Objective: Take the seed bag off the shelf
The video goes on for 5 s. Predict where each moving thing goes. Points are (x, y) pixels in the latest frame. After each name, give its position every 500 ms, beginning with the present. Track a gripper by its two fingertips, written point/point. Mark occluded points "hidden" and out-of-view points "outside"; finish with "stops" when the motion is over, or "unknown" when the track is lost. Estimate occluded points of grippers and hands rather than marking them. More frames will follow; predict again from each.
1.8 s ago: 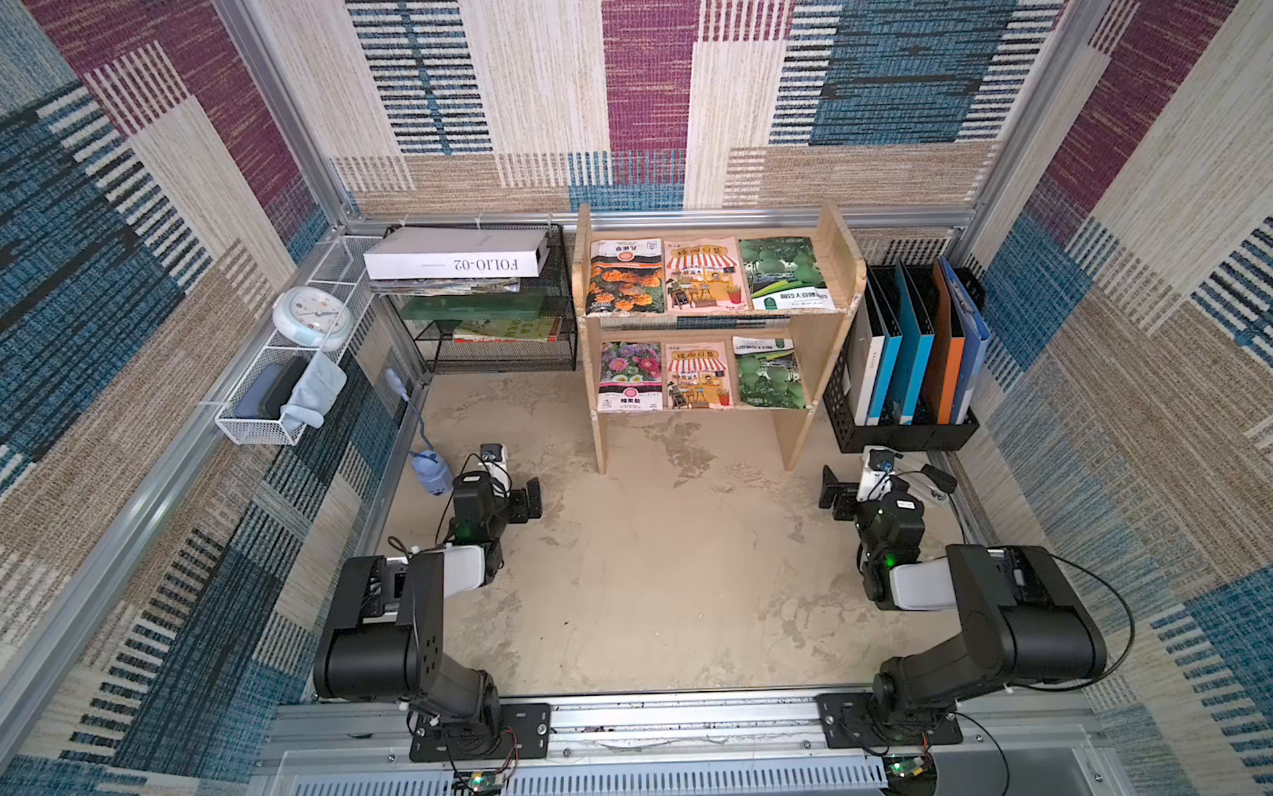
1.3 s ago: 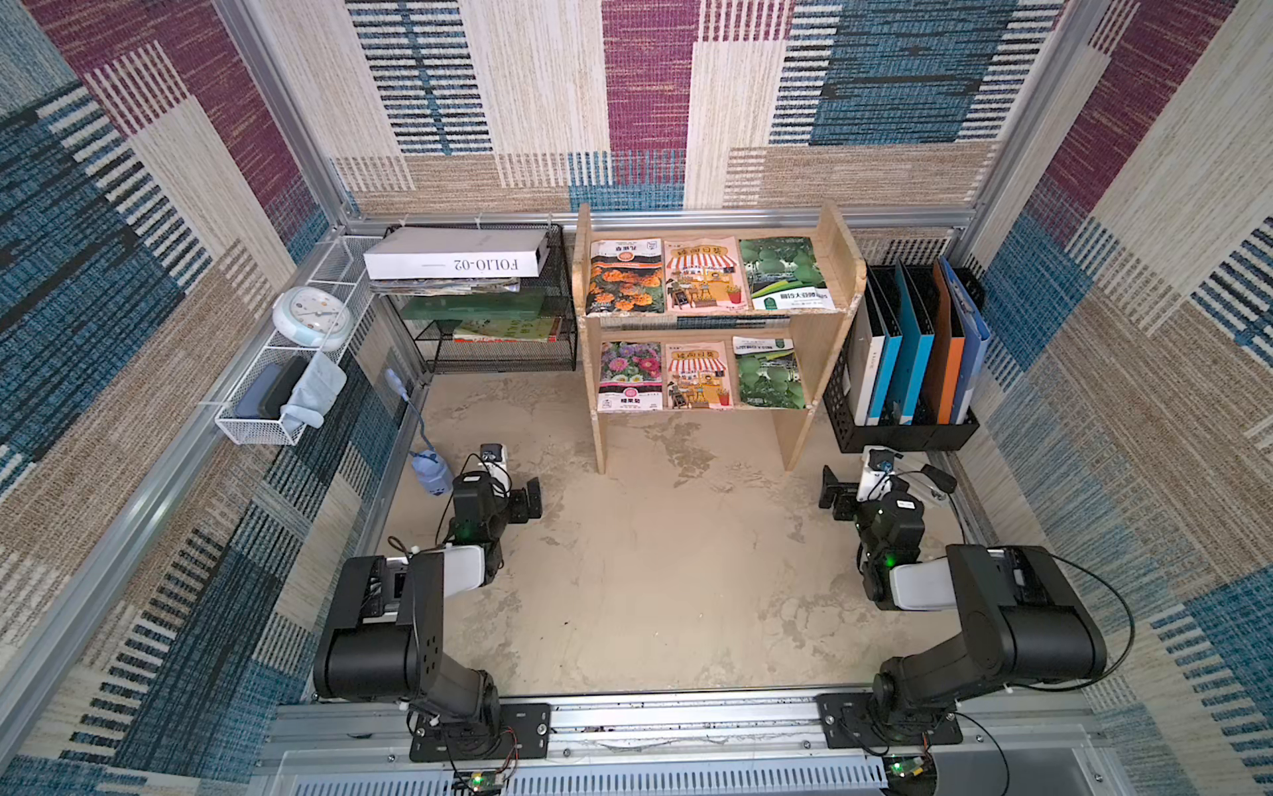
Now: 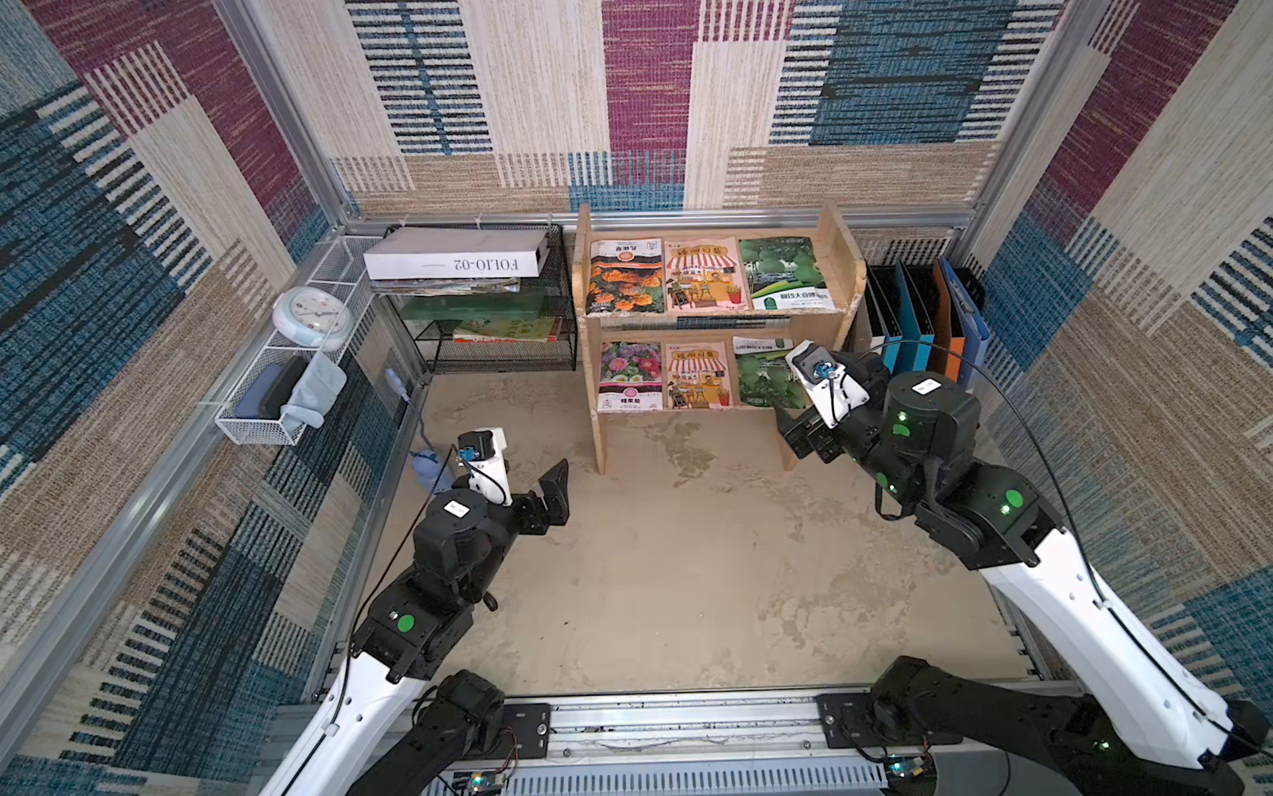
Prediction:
robot's left gripper: (507, 463)/(567, 463) (576, 474)/(631, 487) (629, 456)/(681, 473) (627, 449)/(683, 466) (634, 447)/(690, 464) (636, 444)/(693, 462) (637, 445)/(693, 462) (637, 445)/(693, 461) (637, 444)/(693, 461) (638, 444)/(694, 461) (650, 435)/(707, 455)
robot's right gripper: (776, 401)/(832, 356) (784, 354)/(830, 301) (758, 322)/(786, 279) (762, 337)/(797, 284) (769, 331)/(806, 276) (763, 337)/(791, 293) (774, 333)/(795, 300) (778, 318)/(794, 295) (773, 316)/(788, 293) (779, 296)/(781, 294) (792, 306)/(794, 304)

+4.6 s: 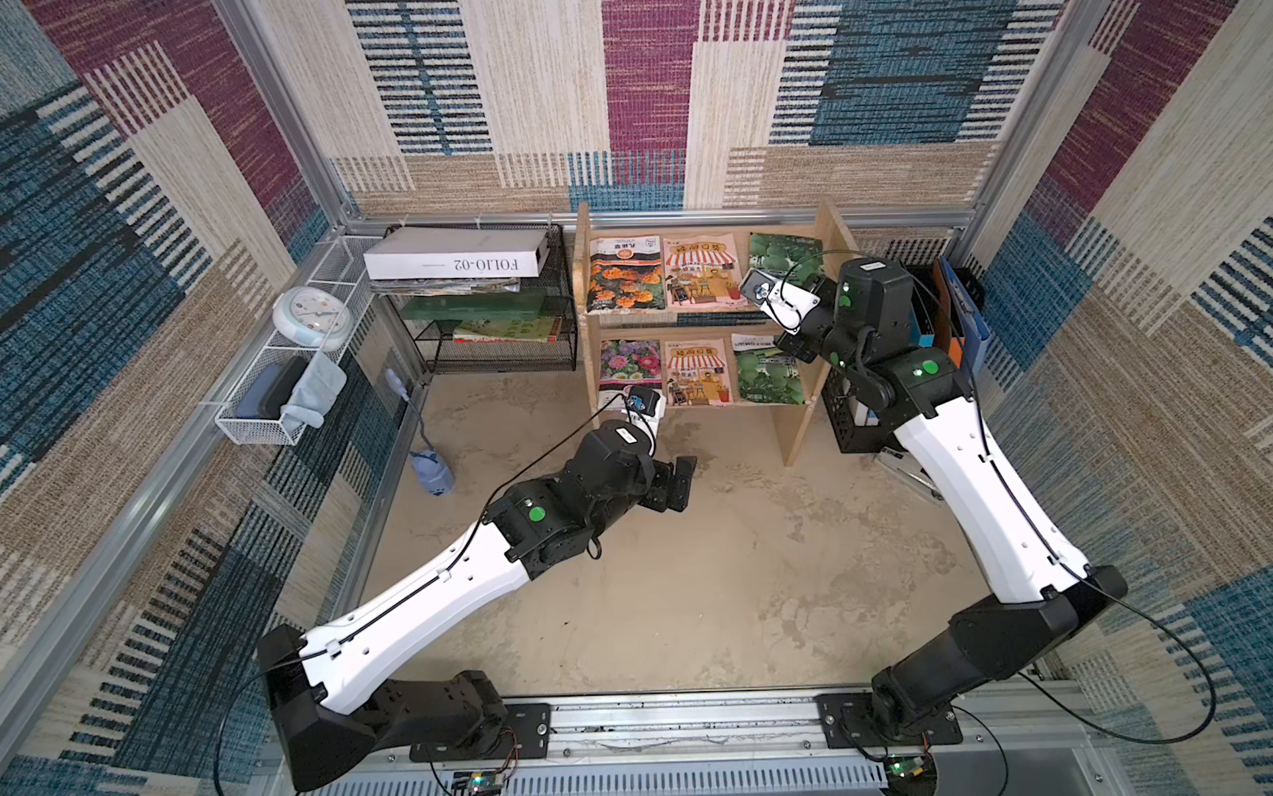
green gourd seed bag: (784, 269) (792, 279) (800, 290) (802, 300) (800, 308) (800, 316) (810, 314) (802, 340) (812, 492) (869, 543) (875, 555)
robot's left gripper: (638, 444)/(694, 461) (659, 427)/(716, 446) (706, 373)/(766, 377) (731, 346)/(784, 328) (763, 335)/(806, 314) (790, 327)/(809, 317) (800, 323)/(802, 322) (794, 347)/(796, 346) (804, 497)/(807, 497) (862, 547)/(864, 547) (874, 564)/(876, 564)
robot's right gripper: (779, 296)/(781, 294) (797, 313)/(799, 311) (802, 341)/(804, 339) (806, 348)/(807, 346) (804, 353)/(805, 351) (804, 362)/(806, 360) (800, 376)/(814, 358) (825, 401)/(874, 359) (851, 379)/(912, 352) (847, 404)/(905, 384) (832, 422)/(886, 402)

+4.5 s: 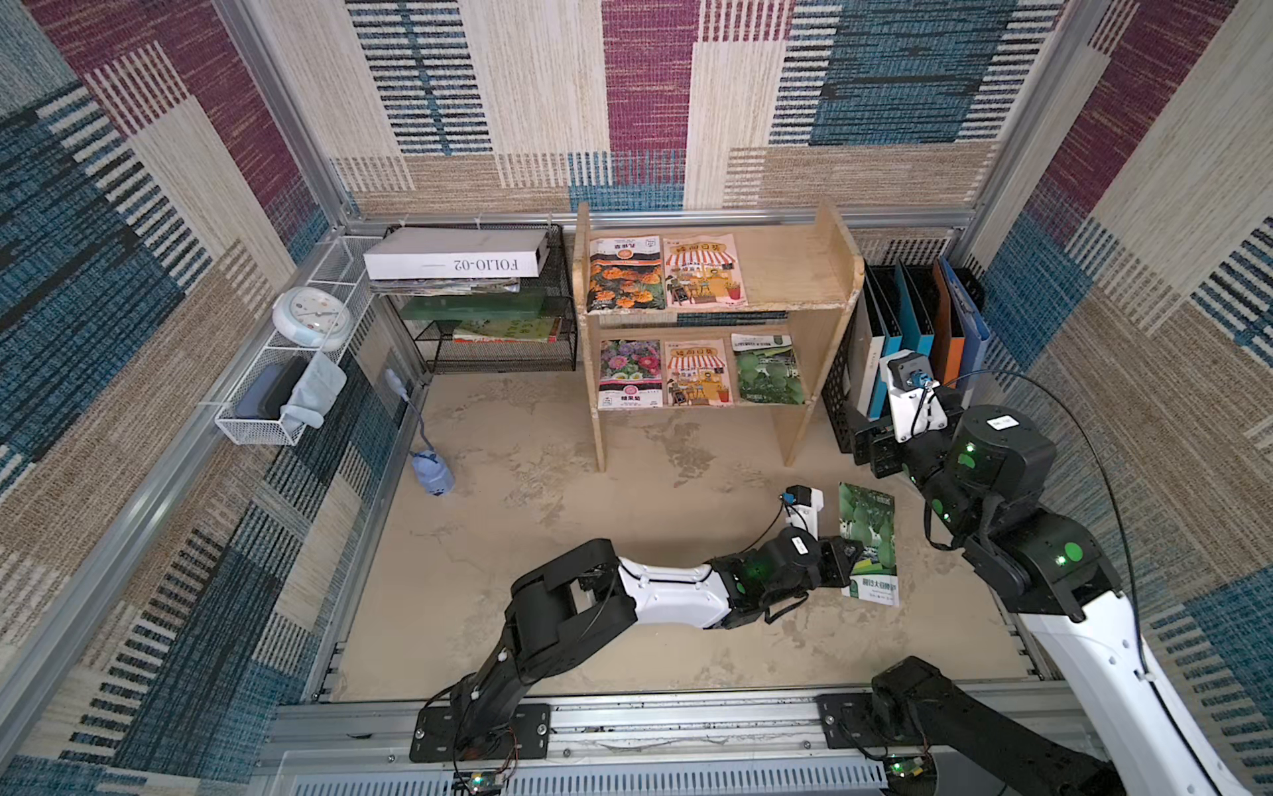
green gourd seed bag: (869, 543) (875, 555) (881, 567) stops
robot's left gripper: (862, 547)/(864, 547) (874, 564)/(876, 564) (875, 572)/(876, 572) (873, 573)/(875, 573) (863, 575)/(888, 567) (836, 573)/(885, 563) (755, 567)/(806, 563) (692, 511)/(742, 506) (657, 467)/(699, 466) stops
robot's right gripper: (847, 404)/(905, 384) (832, 422)/(886, 402) (822, 430)/(873, 409) (815, 433)/(866, 412) (814, 433)/(864, 411) (815, 433)/(867, 411) (815, 423)/(868, 400) (775, 383)/(815, 343) (720, 334)/(746, 288) (701, 327)/(720, 286) (703, 313)/(713, 292)

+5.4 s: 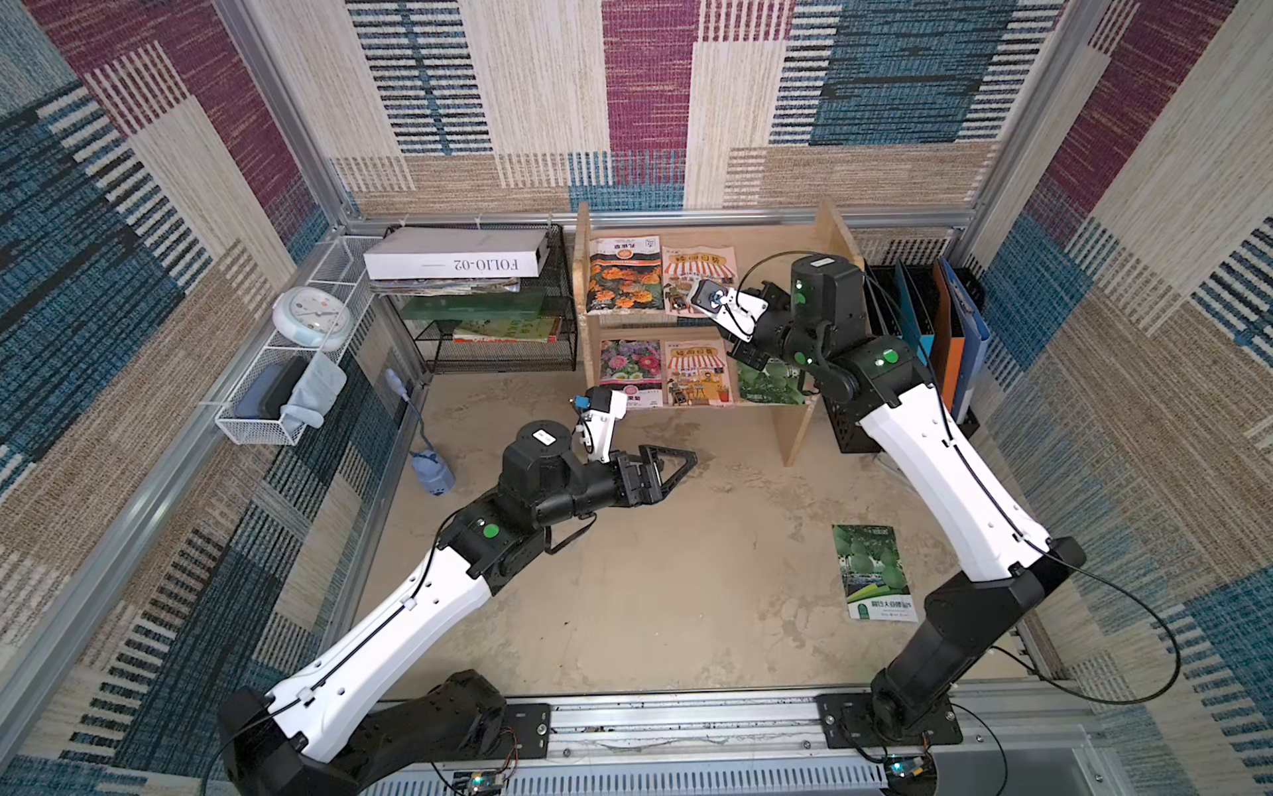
pink seed bag with striped awning: (700, 283) (706, 295) (724, 317) (729, 332) (725, 343) (729, 346) (714, 370) (730, 460) (780, 553) (804, 565) (807, 568)
robot's left gripper: (660, 462)/(694, 458) (662, 439)/(694, 434) (657, 405)/(686, 382) (696, 363)/(718, 331) (711, 357)/(721, 342) (717, 357)/(718, 355) (705, 377)/(706, 376) (724, 476)/(725, 475) (777, 567)/(779, 567) (799, 576)/(801, 576) (799, 579)/(801, 579)
robot's right gripper: (711, 318)/(717, 304) (722, 323)/(724, 320) (744, 351)/(746, 348) (746, 368)/(748, 365) (744, 381)/(746, 378) (748, 383)/(749, 381) (762, 415)/(788, 380) (787, 425)/(818, 394) (790, 440)/(823, 416) (783, 460)/(814, 437) (781, 467)/(812, 444)

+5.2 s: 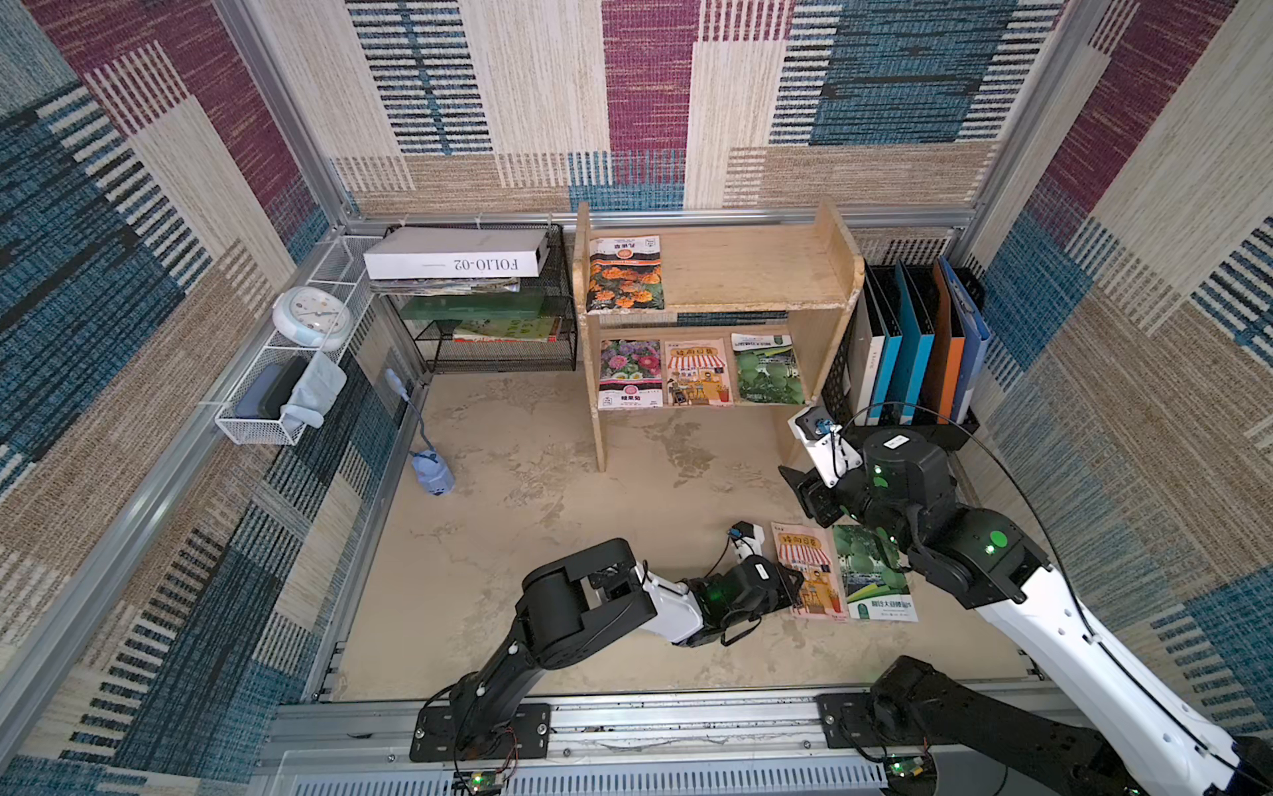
robot's left gripper: (797, 580)/(804, 578) (780, 583)/(814, 572) (724, 577)/(765, 570) (615, 484)/(663, 477) (583, 428)/(632, 426) (559, 396)/(610, 394) (572, 368)/(616, 369) (575, 361)/(605, 361) (590, 356)/(607, 356) (587, 358)/(599, 358) (572, 362)/(583, 362)
robot's right gripper: (782, 468)/(813, 445) (782, 470)/(813, 446) (793, 460)/(829, 441) (814, 424)/(856, 416) (822, 386)/(859, 378) (822, 357)/(857, 349) (819, 350)/(847, 342) (816, 340)/(835, 334) (827, 330)/(838, 328) (820, 335)/(831, 332) (805, 339)/(816, 337)

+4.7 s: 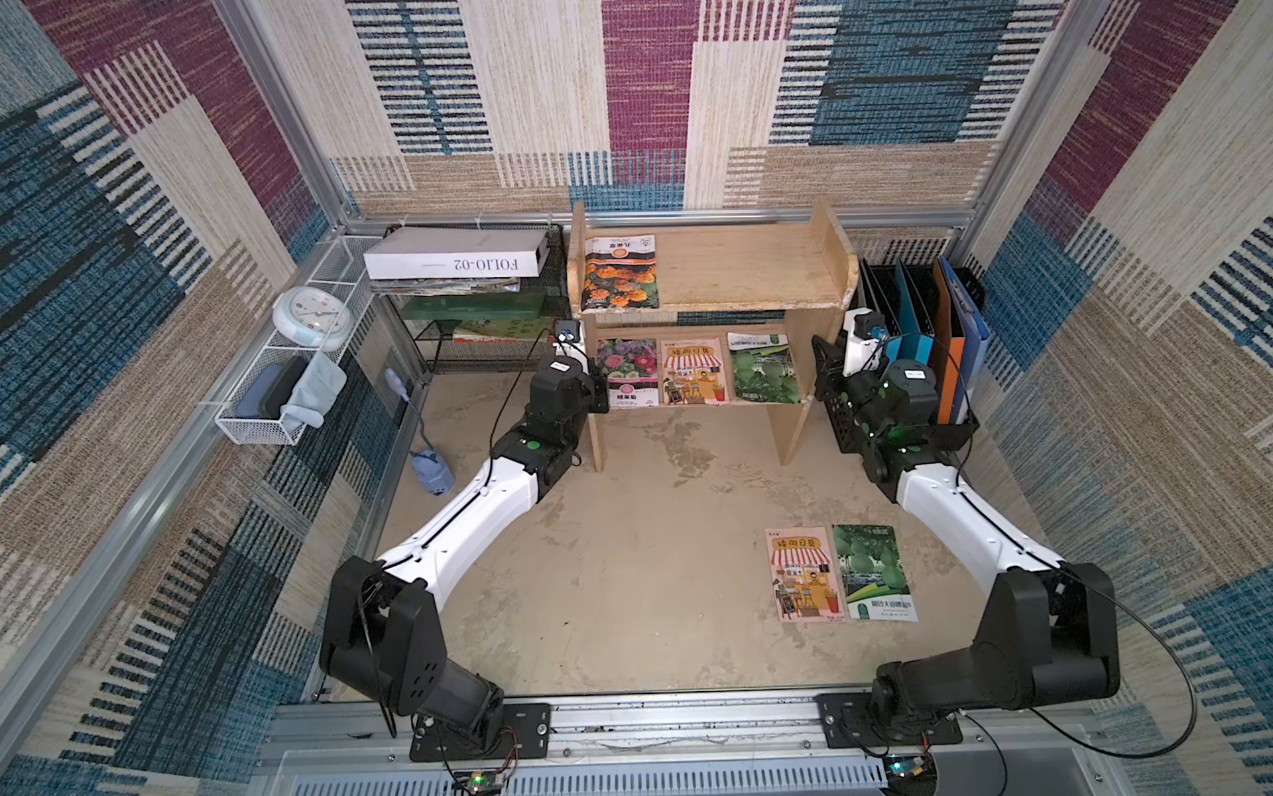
robot's left gripper: (580, 361)/(591, 361) (569, 364)/(585, 364) (561, 372)/(588, 371) (549, 382)/(586, 381) (550, 418)/(590, 419) (590, 467)/(622, 461) (601, 461)/(622, 446) (595, 459)/(616, 443) stops
robot's right gripper: (814, 338)/(825, 336) (805, 340)/(816, 337) (787, 351)/(811, 343) (789, 360)/(823, 347) (773, 391)/(807, 367) (663, 375)/(686, 338) (604, 336)/(622, 299) (592, 336)/(608, 300) (591, 322)/(607, 288) (597, 315)/(605, 298) (603, 308)/(606, 302)

